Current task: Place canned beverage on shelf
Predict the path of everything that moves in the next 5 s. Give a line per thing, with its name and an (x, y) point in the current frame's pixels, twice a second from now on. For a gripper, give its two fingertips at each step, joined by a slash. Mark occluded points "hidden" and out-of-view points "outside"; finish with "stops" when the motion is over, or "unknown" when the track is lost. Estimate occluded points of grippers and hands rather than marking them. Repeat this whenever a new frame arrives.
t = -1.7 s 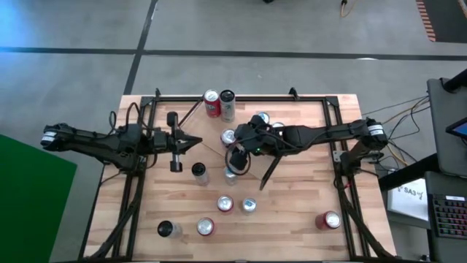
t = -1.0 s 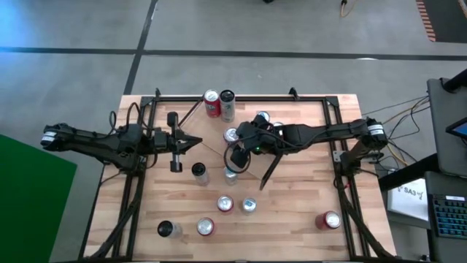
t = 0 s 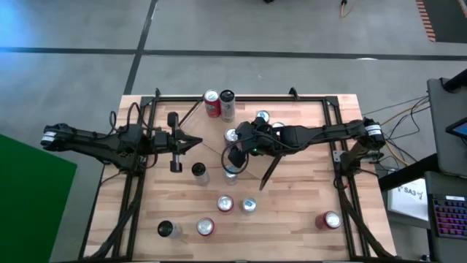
maroon soda can: (232, 142) (232, 142) (233, 141) (233, 141) (233, 141) (234, 139) (239, 132) (242, 127) stops
robot's left gripper: (202, 140)/(202, 140) (202, 140)/(202, 140) (206, 143)/(206, 143) (222, 154)/(222, 154) (228, 150)/(228, 150) (229, 146)/(229, 146) (234, 139)/(234, 139) (233, 130)/(233, 130) (234, 149)/(234, 149) (238, 138)/(238, 138) (238, 130)/(238, 130)
robot's right gripper: (228, 144)/(238, 131) (227, 142)/(238, 129) (227, 137)/(236, 121) (245, 134)/(252, 119) (257, 133)/(260, 126) (262, 134)/(262, 133) (263, 142)/(263, 142) stops

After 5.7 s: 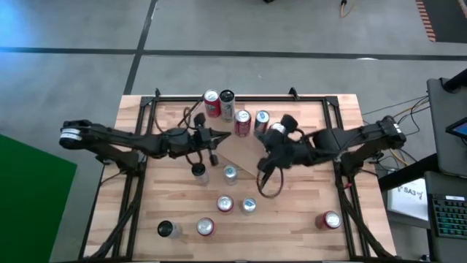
robot's left gripper: (231, 133)/(231, 133) (212, 128)/(212, 128) (205, 116)/(205, 116) (205, 118)/(205, 118) (205, 117)/(205, 117) (205, 118)/(205, 118) (216, 131)/(216, 131) (228, 128)/(228, 128) (235, 126)/(235, 126) stops
robot's right gripper: (259, 138)/(259, 138) (242, 108)/(242, 108) (234, 111)/(234, 111) (237, 119)/(237, 119) (239, 121)/(239, 121) (239, 116)/(239, 116) (244, 109)/(244, 109) (245, 108)/(245, 108) (245, 108)/(245, 108) (241, 113)/(241, 113) (239, 113)/(239, 112)

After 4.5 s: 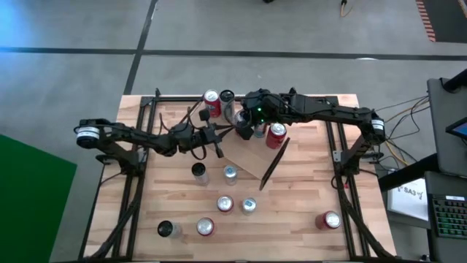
robot's right gripper: (241, 113)/(241, 113) (239, 113)/(239, 112) (244, 114)/(244, 114) (246, 113)/(246, 113) (244, 113)/(244, 113) (245, 110)/(245, 110) (251, 106)/(251, 106) (247, 111)/(247, 111) stops

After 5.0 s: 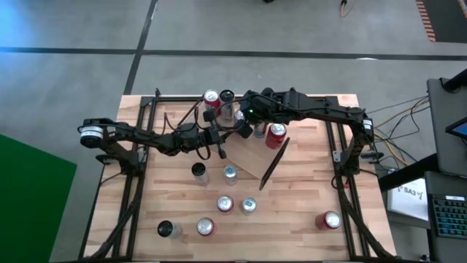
robot's left gripper: (238, 128)/(238, 128) (238, 128)/(238, 128) (230, 127)/(230, 127) (223, 127)/(223, 127) (230, 131)/(230, 131) (240, 132)/(240, 132) (240, 132)/(240, 132) (240, 132)/(240, 132) (240, 132)/(240, 132) (235, 132)/(235, 132) (223, 129)/(223, 129)
robot's right gripper: (245, 111)/(245, 111) (246, 110)/(246, 110) (244, 114)/(244, 114) (242, 119)/(242, 119) (244, 114)/(244, 114) (247, 110)/(247, 110) (248, 110)/(248, 110) (246, 111)/(246, 111) (246, 108)/(246, 108) (243, 117)/(243, 117) (237, 125)/(237, 125)

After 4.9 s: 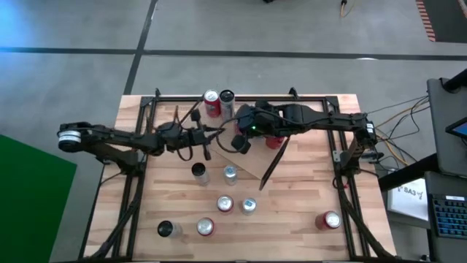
robot's left gripper: (226, 129)/(226, 129) (211, 127)/(211, 127) (201, 126)/(201, 126) (201, 126)/(201, 126) (202, 124)/(202, 124) (203, 127)/(203, 127) (204, 137)/(204, 137) (208, 151)/(208, 151) (214, 168)/(214, 168) (202, 171)/(202, 171) (198, 160)/(200, 170)
robot's right gripper: (238, 124)/(238, 124) (237, 124)/(237, 124) (238, 120)/(238, 120) (237, 122)/(237, 122) (256, 140)/(256, 140) (264, 148)/(264, 148) (267, 148)/(267, 148) (266, 148)/(266, 148) (268, 160)/(268, 160) stops

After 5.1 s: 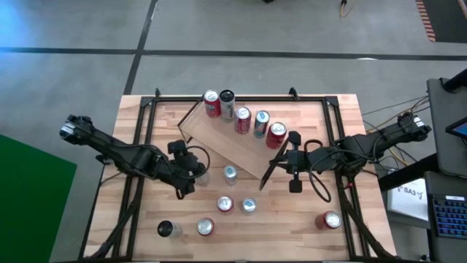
tall white can with black top: (201, 174) (201, 174) (201, 174) (201, 174) (198, 173) (198, 172) (205, 174) (210, 180) (212, 183) (213, 189) (216, 194)
robot's left gripper: (198, 159)/(200, 173) (199, 160)/(202, 177) (199, 163)/(203, 179) (201, 162)/(205, 178) (200, 163)/(202, 176) (198, 159)/(199, 173) (208, 168)/(206, 183) (211, 171)/(209, 187) (213, 175)/(210, 191) (215, 183)/(210, 199) (217, 186)/(211, 201)
robot's right gripper: (269, 163)/(269, 163) (269, 163)/(269, 163) (269, 163)/(269, 163) (269, 163)/(269, 163) (269, 163)/(269, 163) (267, 163)/(267, 163) (263, 165)/(263, 165) (251, 176)/(251, 176) (240, 182)/(240, 182) (234, 190)/(232, 181) (229, 204)/(222, 182)

